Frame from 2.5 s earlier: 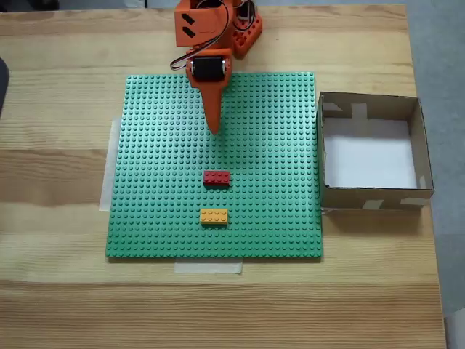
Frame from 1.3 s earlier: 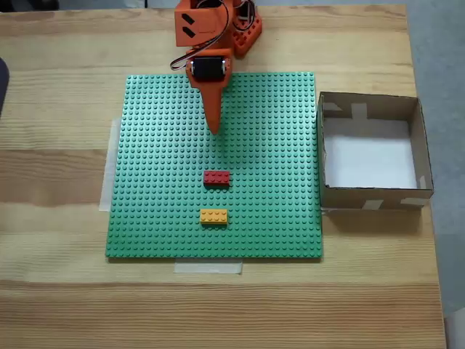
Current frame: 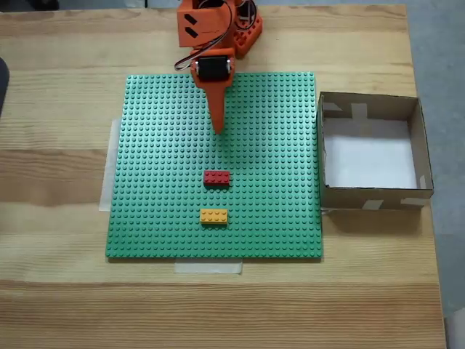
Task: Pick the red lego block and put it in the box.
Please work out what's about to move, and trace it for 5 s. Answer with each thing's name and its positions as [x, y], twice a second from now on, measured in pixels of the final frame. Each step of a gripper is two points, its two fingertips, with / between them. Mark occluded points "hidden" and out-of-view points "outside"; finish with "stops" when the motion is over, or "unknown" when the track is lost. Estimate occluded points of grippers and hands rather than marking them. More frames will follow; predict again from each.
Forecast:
gripper: [218, 138]/[218, 138] [216, 132]/[216, 132] [209, 128]/[209, 128] [204, 153]/[204, 153] [202, 163]/[202, 163] [201, 165]/[199, 173] [199, 158]/[191, 187] [205, 157]/[197, 191] [205, 160]/[198, 195] [203, 164]/[196, 197] [215, 163]/[210, 196]

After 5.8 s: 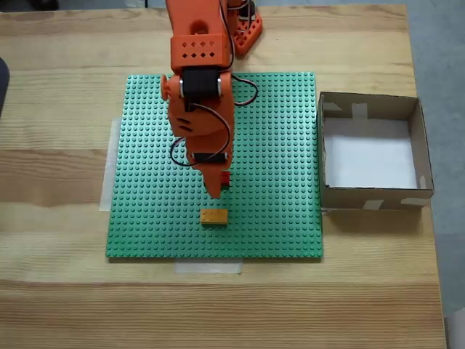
red lego block: [217, 177] [217, 177] [217, 177] [217, 177] [215, 176] [213, 173] [210, 168] [206, 157] [230, 141] [274, 125] [318, 110]
gripper: [218, 166]/[215, 198] [219, 168]/[215, 201] [221, 170]/[218, 203] [221, 172]/[218, 203] [218, 175]/[217, 184] [216, 175]/[215, 184] [209, 170]/[208, 179] [206, 156]/[204, 165] [208, 149]/[207, 158] [252, 134]/[254, 142] [315, 112]/[321, 118]

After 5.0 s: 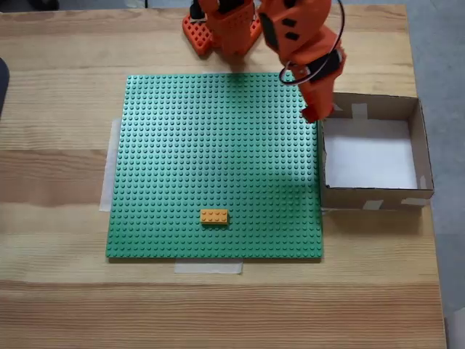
red lego block: [318, 110] [341, 102] [357, 105] [360, 116] [363, 127] [367, 136] [373, 139] [380, 148] [388, 168] stops
gripper: [315, 112]/[321, 118] [341, 103]/[347, 108] [356, 106]/[363, 111] [360, 116]/[366, 121] [364, 130]/[371, 135] [368, 139]/[374, 145] [378, 140]/[385, 145] [377, 145]/[384, 150] [377, 148]/[405, 170] stops

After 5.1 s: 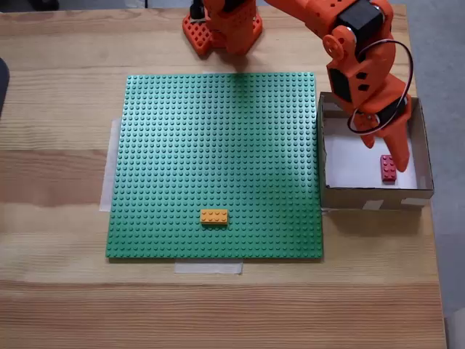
gripper: [376, 151]/[401, 172] [349, 166]/[369, 189] [293, 187]/[306, 212] [245, 181]/[248, 199] [209, 174]/[205, 189] [202, 162]/[198, 168] [204, 149]/[202, 151] [203, 136]/[203, 136] stops

